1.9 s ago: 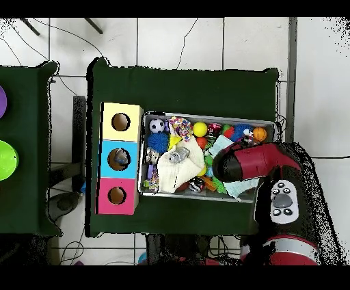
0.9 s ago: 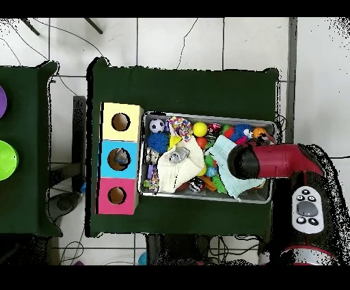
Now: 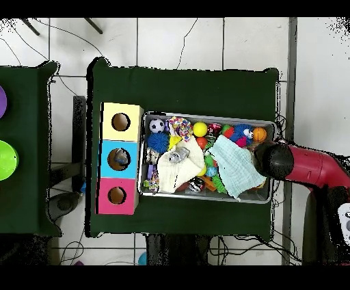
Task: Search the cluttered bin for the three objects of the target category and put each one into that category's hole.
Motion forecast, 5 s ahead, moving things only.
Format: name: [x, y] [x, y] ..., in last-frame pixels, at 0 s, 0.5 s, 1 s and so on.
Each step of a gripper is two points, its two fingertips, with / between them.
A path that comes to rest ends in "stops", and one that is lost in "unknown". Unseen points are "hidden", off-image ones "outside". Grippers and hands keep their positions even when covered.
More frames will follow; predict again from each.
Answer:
gripper: [265, 150]/[275, 144] [253, 146]/[263, 141] [249, 143]/[259, 137] [248, 140]/[257, 134] [248, 144]/[257, 137] [251, 150]/[259, 144] [255, 152]/[263, 145] [256, 156]/[264, 149] [261, 158]/[262, 157] [262, 158]/[263, 158] [262, 155]/[262, 155]

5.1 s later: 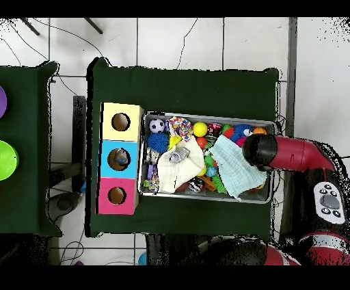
tan plush animal toy: hidden hidden [245, 155] [236, 154] [231, 152] [230, 152] [231, 153] [234, 152] [228, 146] [224, 143] [223, 143]
gripper: [262, 154]/[262, 154] [262, 149]/[262, 149] [251, 148]/[252, 148] [241, 148]/[241, 148] [230, 145]/[240, 141] [228, 145]/[238, 141] [231, 147]/[241, 142] [238, 142]/[248, 137] [245, 134]/[256, 129] [255, 131]/[265, 126] [255, 135]/[265, 130]

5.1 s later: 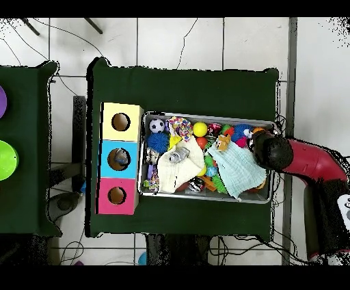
gripper: [255, 138]/[265, 133] [252, 144]/[261, 139] [249, 147]/[258, 142] [248, 150]/[257, 145] [250, 151]/[258, 147] [254, 153]/[254, 153] [255, 153]/[255, 153] [252, 154]/[261, 150] stops

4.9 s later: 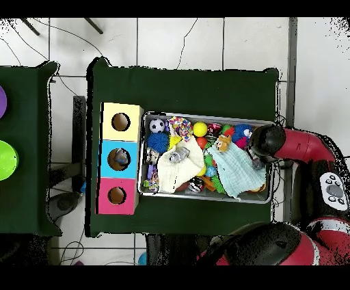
gripper: [255, 154]/[263, 149] [260, 154]/[260, 154] [259, 155]/[259, 155] [254, 156]/[261, 152] [254, 156]/[262, 152] [255, 159]/[263, 155] [257, 163]/[266, 158] [259, 164]/[268, 160] [258, 163]/[267, 159] [258, 160]/[266, 157] [254, 158]/[262, 156]

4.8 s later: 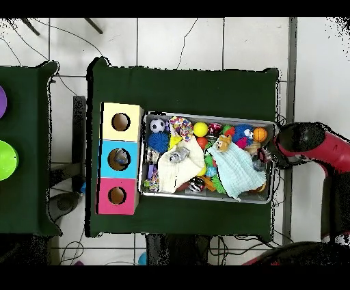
gripper: [258, 159]/[266, 156] [253, 157]/[261, 155] [253, 156]/[261, 153] [250, 156]/[258, 152] [251, 154]/[255, 153] [251, 154]/[255, 153] [252, 154]/[255, 153] [251, 152]/[254, 151] [249, 145]/[251, 144] [244, 138]/[244, 138] [242, 135]/[242, 135]

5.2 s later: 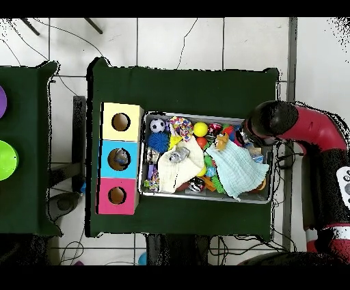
gripper: [243, 136]/[243, 136] [248, 145]/[248, 145] [249, 151]/[250, 151] [251, 148]/[259, 142] [255, 146]/[264, 140] [256, 147]/[264, 142] [255, 152]/[263, 147] [254, 152]/[262, 148] [254, 155]/[262, 151] [252, 162]/[259, 158] [251, 162]/[259, 159]

